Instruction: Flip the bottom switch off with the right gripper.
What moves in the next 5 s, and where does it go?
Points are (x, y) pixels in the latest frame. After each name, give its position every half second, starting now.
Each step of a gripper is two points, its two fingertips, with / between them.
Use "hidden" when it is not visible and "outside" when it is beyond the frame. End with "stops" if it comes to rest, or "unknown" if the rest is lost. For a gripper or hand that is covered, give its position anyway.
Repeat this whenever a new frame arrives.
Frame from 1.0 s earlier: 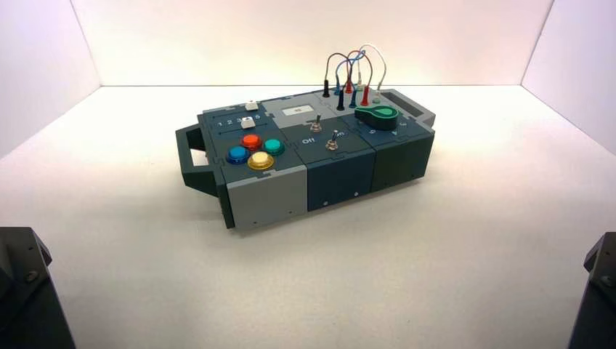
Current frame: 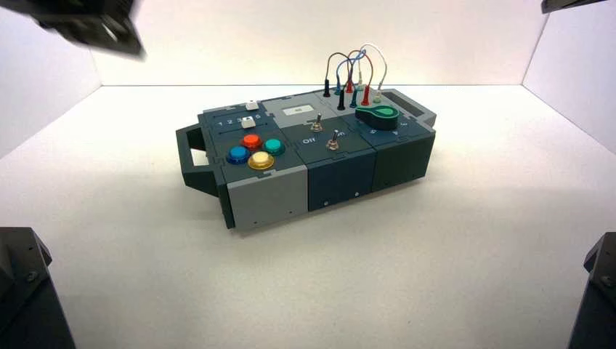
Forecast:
left gripper: (140, 57)/(144, 54) (162, 94)/(167, 92) (185, 131)/(190, 129) (193, 142)/(199, 140) (198, 145)/(204, 144) (203, 148)/(209, 148) stops
right gripper: outside outside outside outside outside (368, 104)/(372, 104) (357, 122)/(362, 122) (347, 139)/(352, 139) (346, 144)/(350, 144) (341, 138)/(346, 138) (342, 133)/(346, 133)

